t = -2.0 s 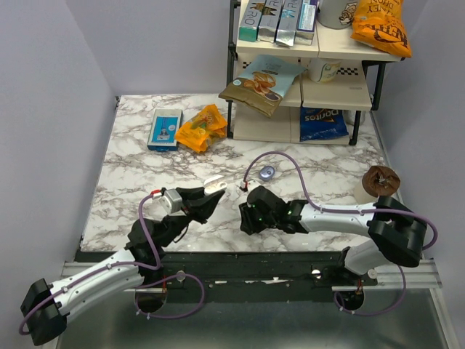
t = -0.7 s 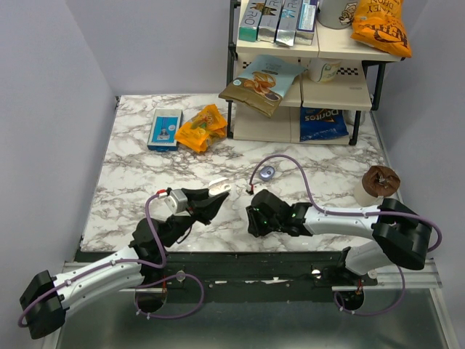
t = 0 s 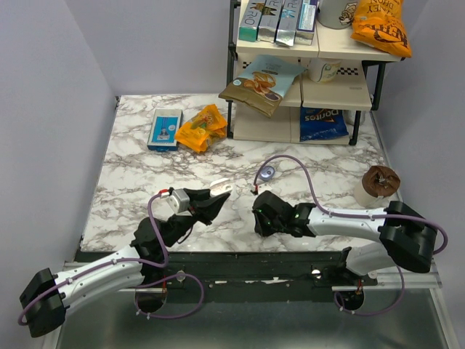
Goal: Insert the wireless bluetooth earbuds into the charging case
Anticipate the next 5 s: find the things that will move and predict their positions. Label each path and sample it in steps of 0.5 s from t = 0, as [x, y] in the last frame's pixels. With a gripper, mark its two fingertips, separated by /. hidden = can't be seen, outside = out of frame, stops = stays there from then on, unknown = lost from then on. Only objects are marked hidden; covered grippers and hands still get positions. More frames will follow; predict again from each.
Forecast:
white charging case: [221, 188] [223, 189] [230, 199] [237, 208] [244, 217] [251, 227] [251, 228] stops
robot's left gripper: [225, 187]/[229, 192] [225, 188]/[229, 192] [239, 183]/[242, 189] [256, 204]/[254, 210] [255, 221]/[253, 227] [257, 230]/[254, 236] [258, 231]/[254, 237] [257, 231]/[254, 238] [256, 231]/[253, 238] [254, 235]/[251, 242] [254, 236]/[251, 242]
robot's right gripper: [257, 229]/[258, 228] [261, 213]/[261, 213] [274, 220]/[274, 220] [273, 226]/[273, 226] [265, 232]/[265, 232] [262, 234]/[262, 234] [259, 234]/[259, 234] stops

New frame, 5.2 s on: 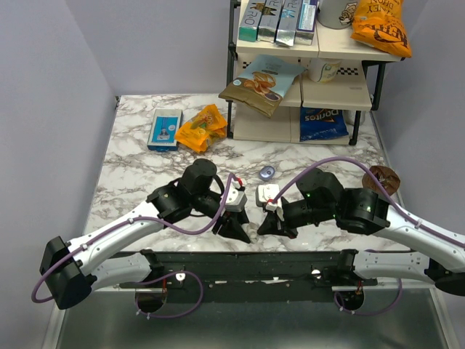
white charging case: [249, 230] [252, 232] [255, 234] [257, 226] [250, 202] [227, 184] [189, 177] [184, 179] stops
white earbud: [254, 233] [254, 233] [253, 234] [250, 269] [247, 287] [247, 287] [247, 287] hidden hidden hidden hidden
robot's left gripper: [254, 235]/[252, 241] [258, 235]/[255, 241] [260, 238]/[257, 243] [263, 235]/[260, 240] [257, 202]/[257, 207] [227, 182]/[231, 184] [190, 177]/[195, 177] [186, 180]/[191, 179] stops
robot's right gripper: [258, 231]/[258, 231] [259, 230]/[259, 230] [258, 230]/[258, 230] [257, 227]/[257, 227] [262, 219]/[265, 201] [252, 238]/[256, 224] [244, 275]/[249, 259] [244, 289]/[248, 275] [240, 293]/[245, 279] [243, 286]/[244, 283] [246, 277]/[246, 277]

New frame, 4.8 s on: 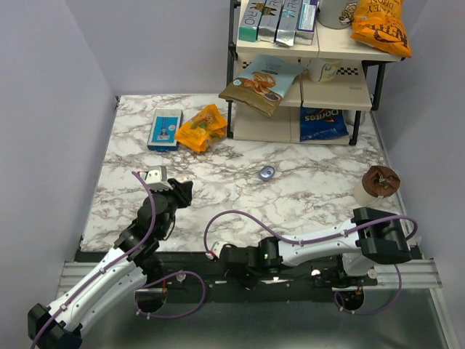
white charging case: [183, 180] [183, 180] [184, 180] [184, 180] [184, 180] [184, 180] [184, 180] [202, 179] [210, 173] [215, 161] [223, 151]
white earbud: hidden hidden [251, 284] [251, 284] [251, 284] [251, 285] [249, 271] [253, 210] [259, 191] [258, 175] [255, 158]
robot's left gripper: [185, 181]/[191, 181] [185, 181]/[191, 180] [186, 181]/[191, 180] [186, 182]/[191, 181] [186, 182]/[191, 181] [186, 182]/[191, 181] [186, 182]/[192, 182] [205, 178]/[210, 179] [216, 174]/[220, 178] [219, 162]/[225, 166] [223, 146]/[230, 149]
robot's right gripper: [243, 284]/[243, 284] [245, 260]/[245, 260] [252, 271]/[254, 267] [253, 281]/[255, 275] [250, 281]/[252, 276] [251, 281]/[251, 281] [251, 270]/[251, 270] [255, 198]/[255, 198] [264, 187]/[264, 187] [266, 167]/[266, 167] [260, 157]/[260, 157]

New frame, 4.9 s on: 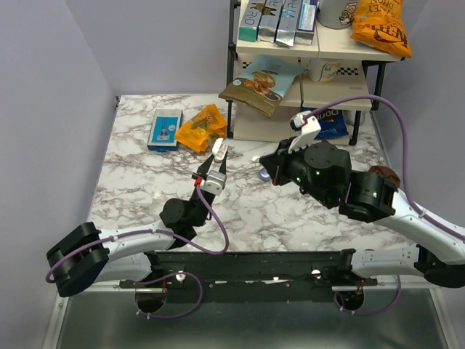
white charging case: [219, 150] [238, 155] [242, 158] [243, 159] [240, 151] [236, 164] [188, 158] [173, 164] [172, 165] [177, 167] [181, 168]
white earbud: [256, 159] [250, 153] [248, 161] [249, 161] [261, 170] [267, 168] hidden hidden hidden hidden hidden
robot's left gripper: [220, 147]/[227, 150] [241, 152]/[247, 157] [245, 155]/[251, 161] [246, 156]/[252, 161] [247, 147]/[252, 153] [239, 158]/[243, 163] [188, 157]/[195, 157] [176, 163]/[181, 162] [175, 165]/[181, 163] [178, 167]/[184, 166] [184, 169]/[190, 168]
robot's right gripper: [261, 158]/[261, 158] [256, 152]/[256, 152] [250, 162]/[250, 162] [253, 159]/[253, 159] [269, 167]/[269, 167] [280, 162]/[280, 162] [283, 190]/[283, 190] [278, 191]/[278, 191] [268, 190]/[274, 189] [277, 192]/[284, 191] [271, 193]/[279, 191]

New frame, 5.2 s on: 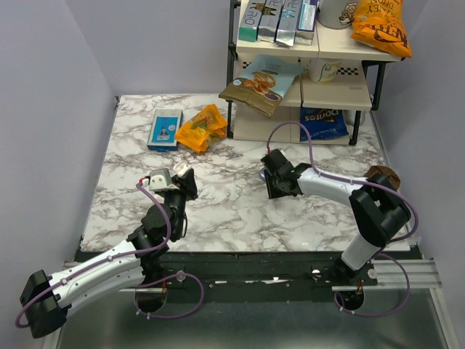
white charging case: [182, 169] [183, 170] [182, 171] [182, 173] [182, 174] [182, 175] [182, 176] stops
robot's left gripper: [185, 169]/[191, 168] [187, 170]/[193, 169] [186, 171]/[192, 170] [186, 174]/[192, 173] [186, 175]/[192, 174] [186, 176]/[192, 175] stops
robot's right gripper: [272, 194]/[279, 193] [277, 192]/[279, 192] [249, 193]/[251, 193] [252, 211]/[254, 210] [254, 206]/[262, 204] [260, 209]/[266, 208] [246, 208]/[254, 205] [252, 211]/[259, 209] [253, 211]/[256, 210] [252, 198]/[255, 197] [263, 192]/[265, 194]

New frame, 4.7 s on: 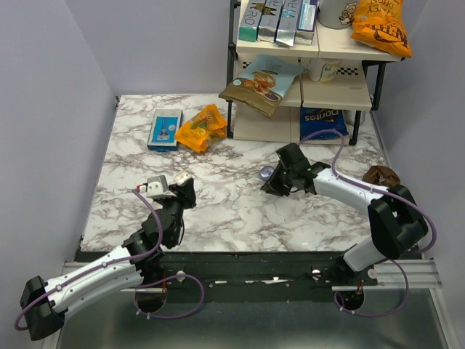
robot's right gripper: [263, 190]/[265, 191] [263, 195]/[265, 198] [263, 193]/[271, 200] [260, 203]/[271, 199] [261, 204]/[276, 198] [262, 200]/[269, 197] [262, 201]/[265, 200] [262, 204]/[263, 204] [254, 198]/[257, 200] [252, 195]/[261, 198] [259, 195]/[268, 197]

